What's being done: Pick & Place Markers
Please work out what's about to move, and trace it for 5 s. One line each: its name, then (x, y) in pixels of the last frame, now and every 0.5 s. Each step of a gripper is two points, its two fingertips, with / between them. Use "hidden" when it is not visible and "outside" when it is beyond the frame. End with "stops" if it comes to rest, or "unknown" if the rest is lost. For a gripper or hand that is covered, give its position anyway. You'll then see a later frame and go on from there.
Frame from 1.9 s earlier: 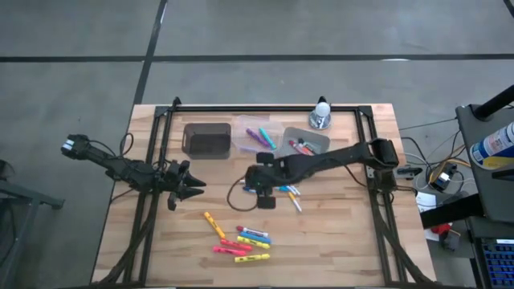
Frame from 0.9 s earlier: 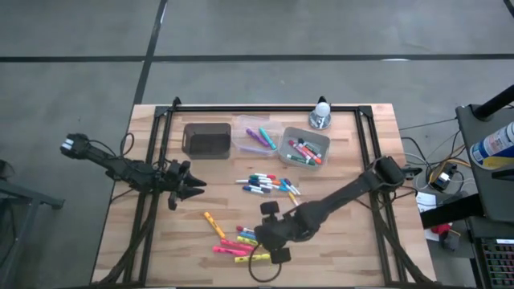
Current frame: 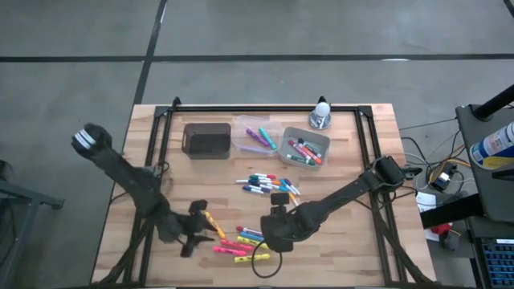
pink highlighter: (229, 251) (229, 251) (229, 251) (232, 246) (240, 212) (247, 153) (252, 141) (253, 138) (249, 144) stops
blue highlighter: (255, 238) (255, 238) (255, 238) (257, 230) (271, 219) (264, 203) stops
white marker with maroon cap: (252, 231) (252, 231) (252, 231) (255, 222) (259, 205) (261, 195) stops
robot's left gripper: (217, 235)/(214, 243) (221, 253)/(220, 261) (223, 251)/(221, 258) (225, 249)/(224, 252) (232, 211)/(232, 214) (238, 153)/(239, 156) (243, 134)/(245, 136) (246, 134)/(248, 138) (243, 134)/(246, 141) (234, 174)/(234, 183) (215, 210)/(213, 219)
robot's right gripper: (270, 223)/(270, 217) (273, 221)/(273, 215) (272, 221)/(272, 214) (273, 216)/(274, 210) (277, 209)/(278, 204) stops

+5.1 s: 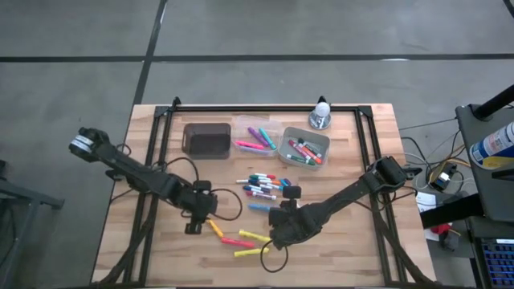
orange highlighter: (212, 225) (212, 225) (213, 223) (214, 221) (224, 207) (234, 193) (243, 178) (248, 156) (253, 133) (254, 138) (255, 141)
robot's left gripper: (212, 212)/(211, 221) (213, 223)/(210, 232) (214, 218)/(211, 226) (214, 215)/(211, 224) (217, 213)/(216, 220) (224, 210)/(224, 213) (241, 170)/(242, 173) (244, 129)/(245, 132) (250, 131)/(252, 135) (246, 136)/(249, 144) (242, 191)/(241, 201)

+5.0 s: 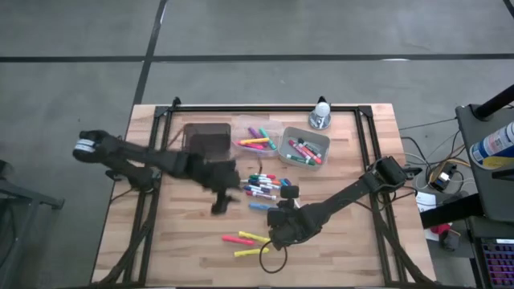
coral red highlighter: (238, 240) (238, 240) (238, 240) (238, 238) (238, 236) (240, 197) (244, 154) (247, 132) stops
yellow highlighter: (255, 237) (255, 237) (255, 235) (258, 225) (260, 215) (262, 209) stops
robot's left gripper: (242, 191)/(241, 201) (227, 225)/(225, 236) (229, 232)/(227, 242) (232, 236)/(231, 245) (231, 238)/(231, 241) (231, 205)/(232, 209) (235, 149)/(236, 153) (244, 131)/(245, 134) (248, 134)/(249, 137) (246, 131)/(249, 138) (243, 135)/(246, 143)

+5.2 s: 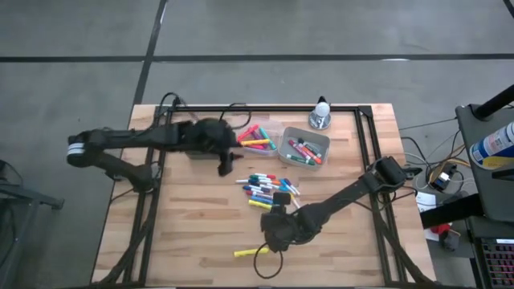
yellow highlighter: (263, 206) (263, 206) (263, 206) (263, 206) (263, 208) (260, 207) (253, 179) (255, 144) (262, 136) stops
robot's left gripper: (242, 146)/(243, 155) (231, 185)/(229, 195) (224, 205)/(220, 216) stops
robot's right gripper: (267, 220)/(267, 214) (266, 216)/(266, 206) (266, 212)/(266, 204) (267, 211)/(268, 204) (268, 214)/(269, 207) (266, 210)/(266, 207) (260, 181)/(260, 178) (261, 147)/(261, 144) (262, 139)/(264, 133) (257, 158)/(259, 148) (265, 199)/(265, 188)

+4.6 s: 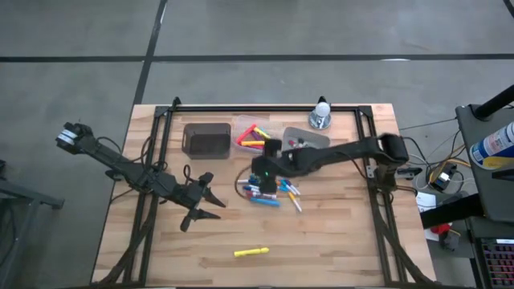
blue highlighter: (264, 201) (264, 201) (264, 201) (264, 201) (262, 199) (260, 195) (257, 190) (255, 161) (256, 129) (255, 135) (252, 139)
robot's left gripper: (224, 206)/(219, 217) (224, 206)/(219, 217) (224, 206)/(219, 216) (224, 206)/(219, 216) (224, 206)/(219, 216) (224, 206)/(219, 216) (224, 201)/(220, 212) (219, 176)/(219, 187) (211, 164)/(212, 176) stops
robot's right gripper: (258, 168)/(259, 158) (267, 202)/(268, 191) (270, 207)/(271, 197) (272, 210)/(273, 200) (274, 210)/(275, 200) (274, 210)/(275, 203) (272, 205)/(273, 202) (268, 163)/(269, 160) (265, 131)/(266, 127) (264, 140)/(265, 137) (259, 143)/(261, 136)

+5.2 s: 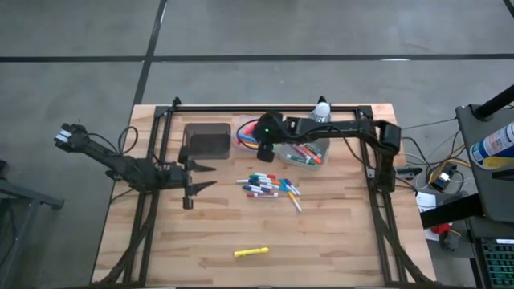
yellow highlighter: (251, 252) (251, 252) (251, 252) (251, 252) (251, 252) (251, 250) (251, 235) (251, 198) (254, 159) (256, 136) (261, 128)
robot's left gripper: (214, 168)/(214, 179) (222, 184)/(221, 195) (231, 191)/(231, 201) (227, 206)/(225, 216) (225, 210)/(222, 221) stops
robot's right gripper: (257, 142)/(259, 133) (255, 187)/(254, 178) (256, 233)/(254, 223) (254, 243)/(251, 234) (251, 256)/(249, 248) (252, 253)/(251, 249) (250, 242)/(249, 239) (251, 204)/(251, 202) (253, 160)/(253, 158) (256, 137)/(256, 135) (254, 132)/(256, 123)

